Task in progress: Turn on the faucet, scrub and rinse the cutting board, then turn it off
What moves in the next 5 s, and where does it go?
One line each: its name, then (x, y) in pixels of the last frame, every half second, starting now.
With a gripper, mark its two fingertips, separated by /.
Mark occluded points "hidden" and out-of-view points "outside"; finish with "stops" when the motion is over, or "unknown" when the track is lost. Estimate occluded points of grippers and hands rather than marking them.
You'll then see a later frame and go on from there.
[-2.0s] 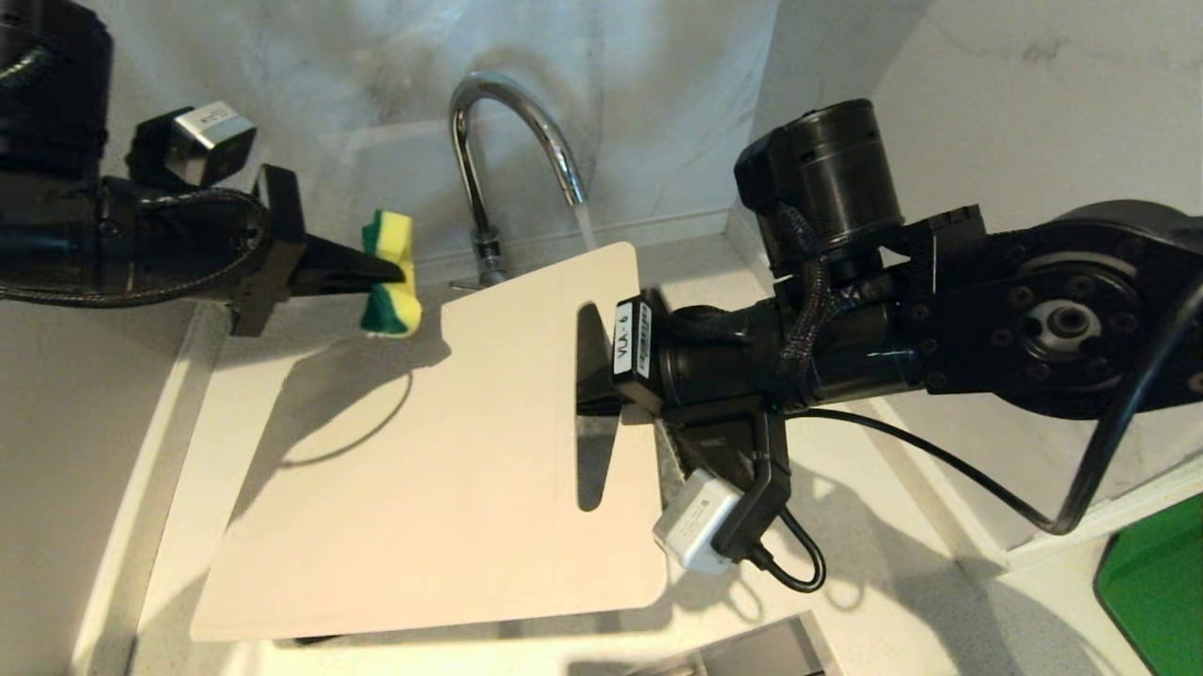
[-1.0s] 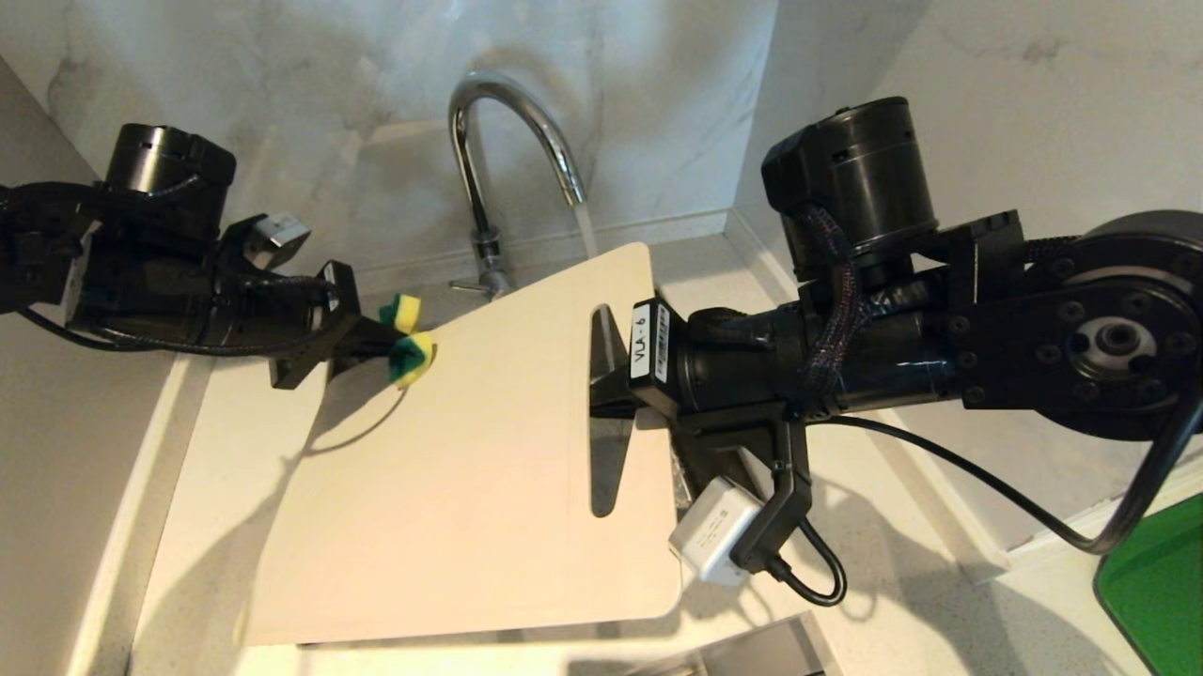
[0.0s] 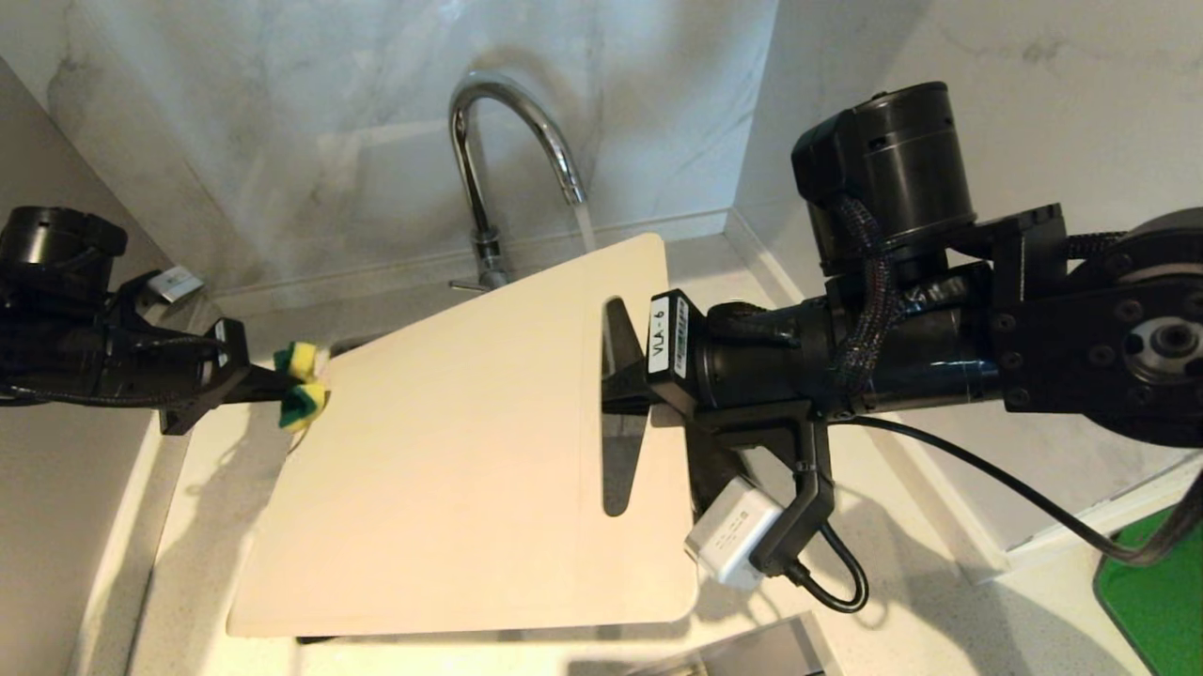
beige cutting board: (483, 453) (502, 440) (529, 378) (607, 203) (686, 38) hidden (874, 9) (852, 76) (838, 220) (840, 307) (843, 394)
yellow and green sponge: (303, 387) (255, 332) (211, 274) (202, 266) (202, 270) (205, 273) (208, 278) (215, 283) (220, 287) (225, 294) (231, 300)
robot's left gripper: (294, 394)/(295, 393) (254, 345)/(255, 344) (207, 279)/(208, 278) (204, 279)/(205, 278) (203, 282)/(204, 281) (207, 285)/(208, 284) (209, 290)/(210, 288) (216, 293)/(217, 292) (221, 297)/(222, 296) (225, 304)/(226, 303) (230, 310)/(231, 309)
robot's right gripper: (595, 401)/(588, 396) (624, 397)/(617, 392) (653, 355)/(647, 349) (768, 182)/(764, 169) outside outside outside (941, 149)/(945, 131) (921, 273)/(923, 259) (906, 364)/(908, 352) (901, 455)/(903, 445)

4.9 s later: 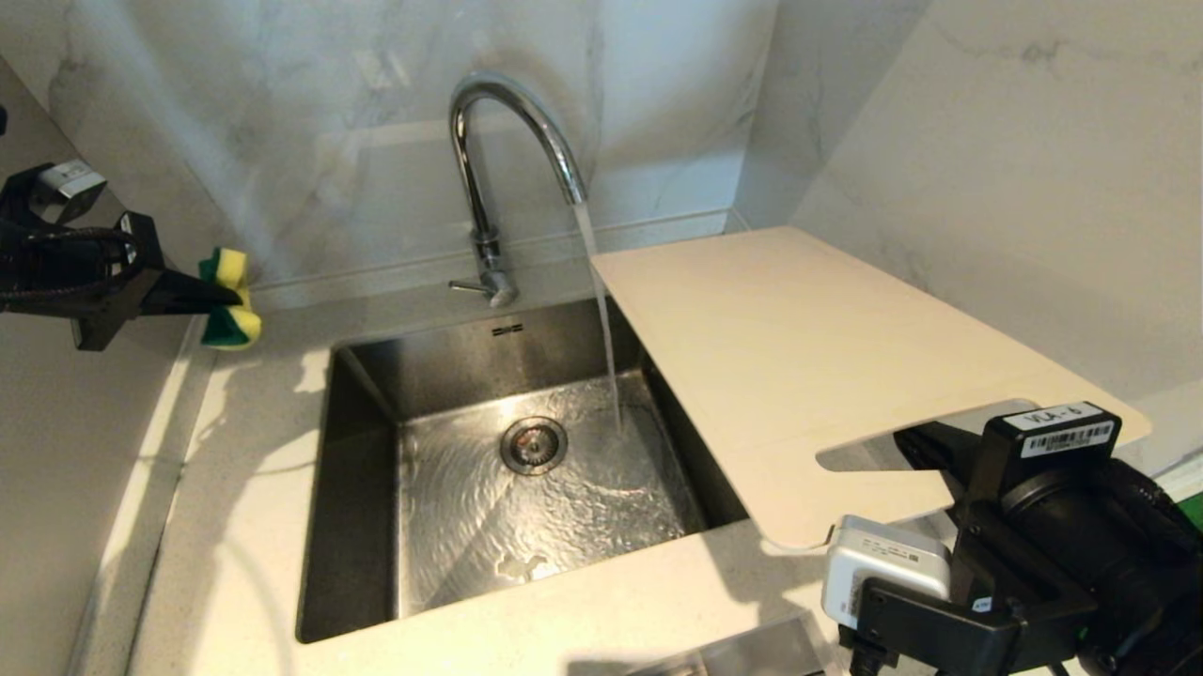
beige cutting board: (844, 374) (841, 449) (832, 502) (816, 524) (795, 545) (782, 558) (775, 561) (767, 558) (765, 554) stops
yellow and green sponge: (229, 299) (234, 303) (243, 311) (257, 321) (275, 320) (307, 314) (325, 316) (336, 320) (340, 318) stops
robot's left gripper: (229, 308)/(230, 307) (235, 314)/(236, 312) (243, 320)/(244, 319) (254, 331)/(255, 330) (271, 331)/(272, 330) (307, 322)/(308, 321) (324, 323)/(324, 322) (335, 328)/(336, 327) stops
robot's right gripper: (903, 433)/(905, 423) (896, 504)/(897, 495) (882, 556)/(882, 546) (871, 628)/(870, 615) outside outside outside outside outside outside outside

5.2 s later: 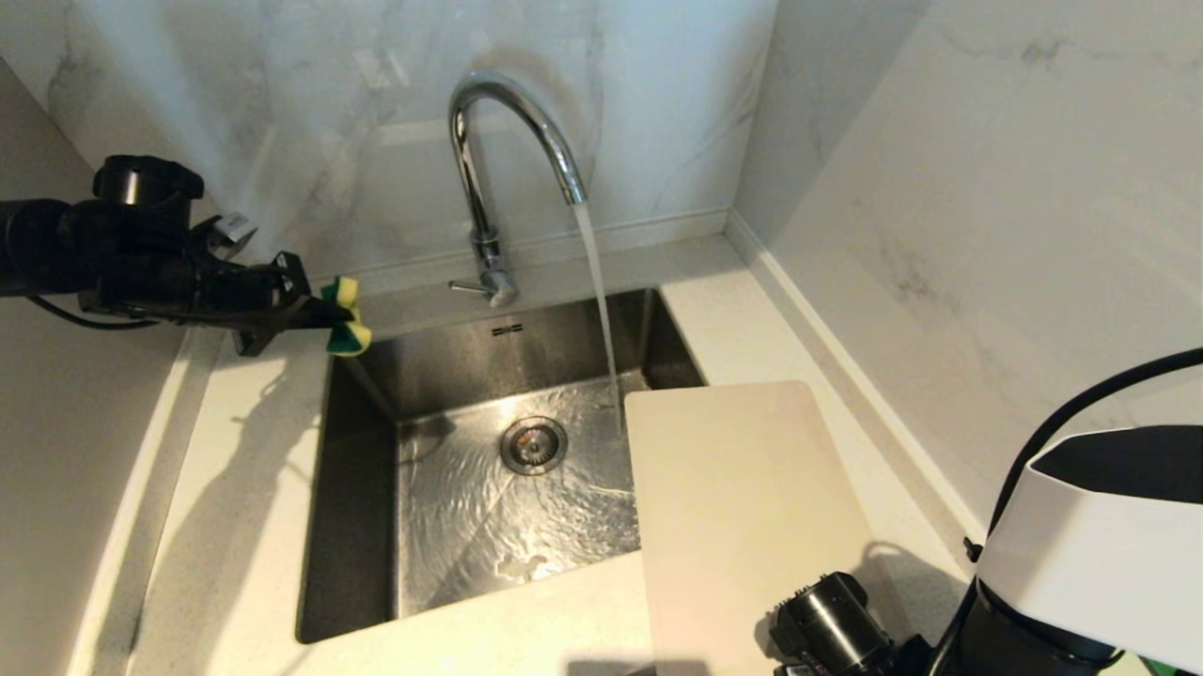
yellow and green sponge: (346, 317) (344, 310) (336, 302) (328, 296) (314, 293) (298, 292) (282, 291) (282, 296) (282, 301) (285, 306) (294, 310)
robot's left gripper: (341, 322)/(342, 321) (339, 316)/(340, 315) (333, 308)/(334, 307) (324, 304)/(325, 303) (311, 300)/(312, 299) (297, 297)/(298, 296) (279, 299)/(281, 297) (274, 301)/(275, 300) (273, 304)/(274, 303) (284, 313)/(285, 312) (292, 321)/(294, 320)
robot's right gripper: outside outside outside outside/(771, 655) outside/(772, 615) outside/(796, 604) (821, 561)/(823, 560) (999, 453)/(1000, 453) (1161, 570)/(1163, 570) outside outside

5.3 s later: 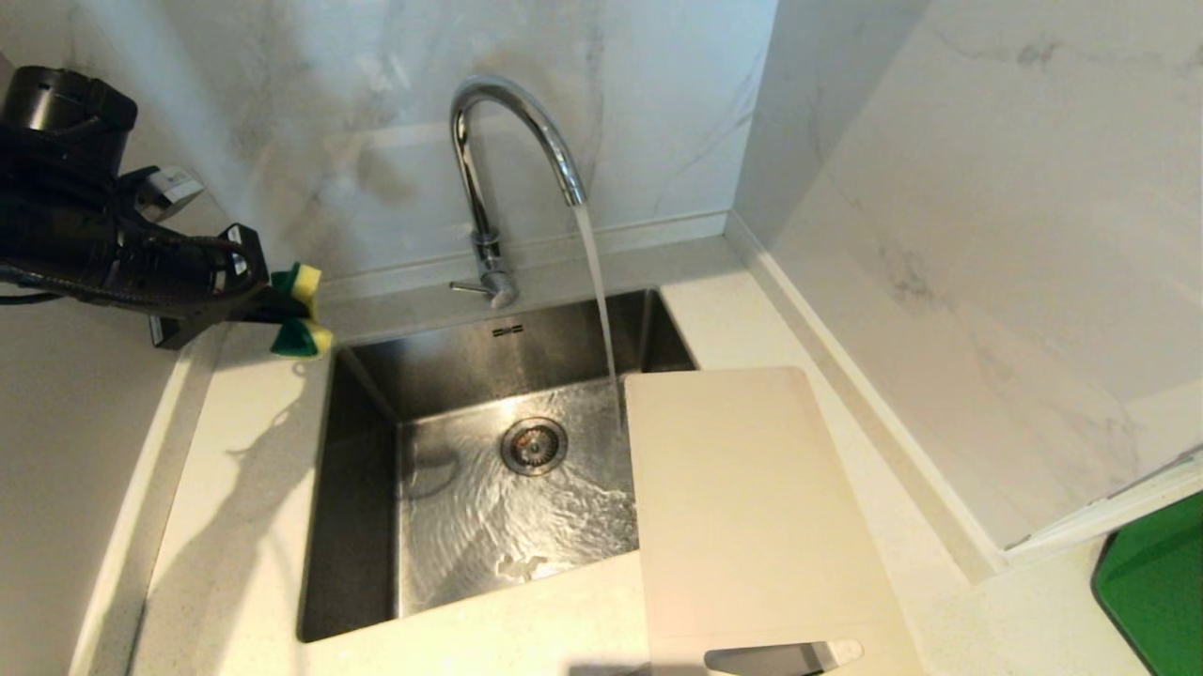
yellow and green sponge: (299, 312) (298, 322) (224, 389) (228, 440) (232, 485) stops
robot's left gripper: (298, 319)/(300, 318) (296, 327)/(298, 326) (224, 395)/(226, 394) (216, 459)/(218, 458) (232, 490)/(233, 489) (221, 499)/(251, 486) (186, 470)/(252, 438) (148, 398)/(235, 357) (119, 382)/(214, 329) (136, 351)/(228, 295) (219, 309)/(299, 244)

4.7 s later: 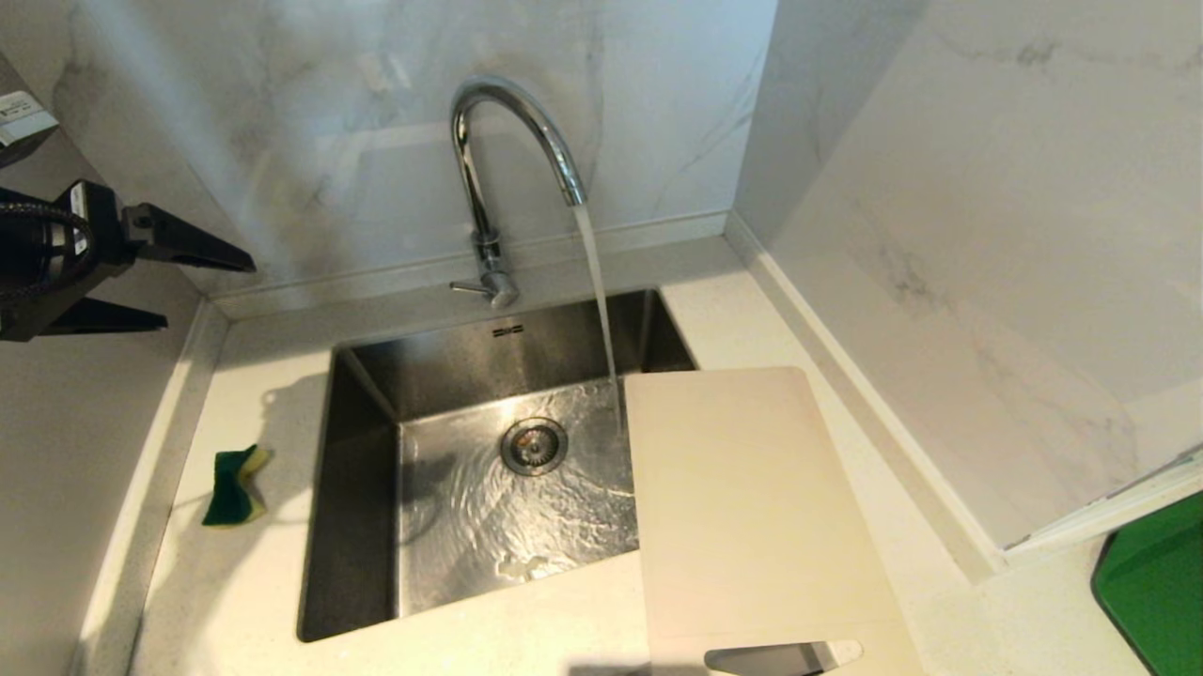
robot's left gripper: (160, 327)/(247, 268) (252, 311)/(331, 248) (307, 287)/(352, 251) (360, 235)/(361, 234) (406, 212)/(407, 211) (440, 230)/(441, 230) (485, 263)/(486, 263) (495, 279)/(497, 279) (501, 278)/(502, 278) (493, 272)/(494, 272) (482, 265)/(483, 265)

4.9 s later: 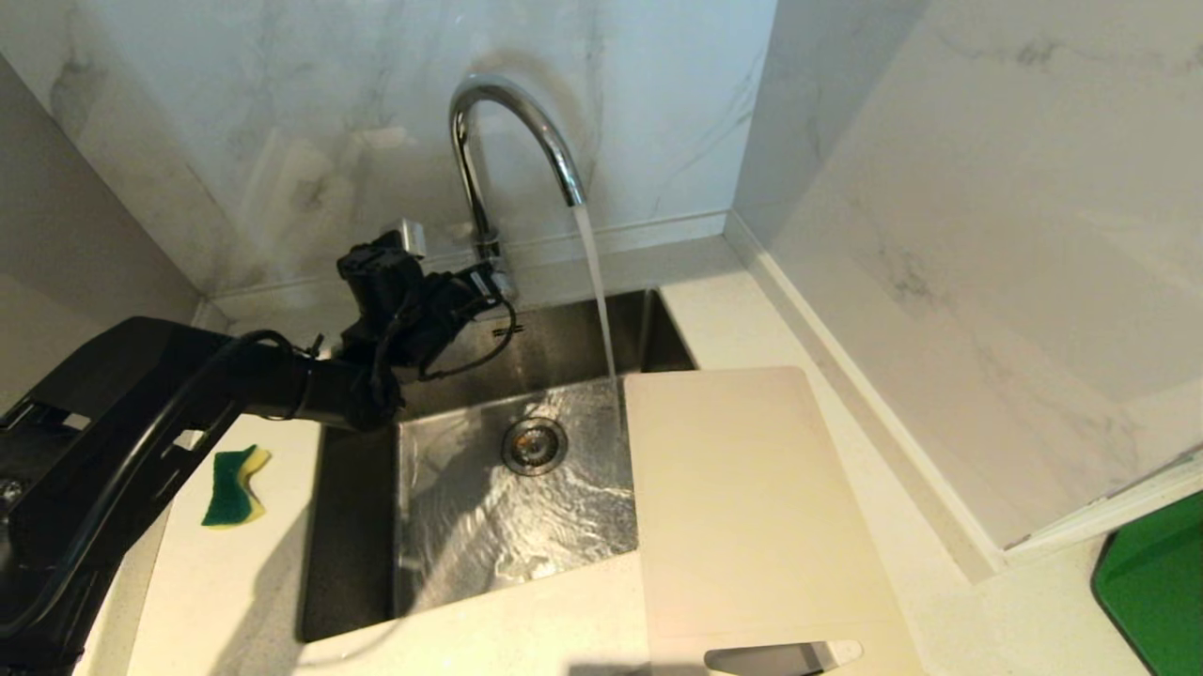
robot's left gripper: (485, 266)/(486, 266) (475, 256)/(475, 256) (467, 256)/(468, 255) (459, 256)/(460, 255) (458, 247)/(459, 246) (432, 186)/(434, 185) (292, 92)/(293, 91) outside outside outside outside

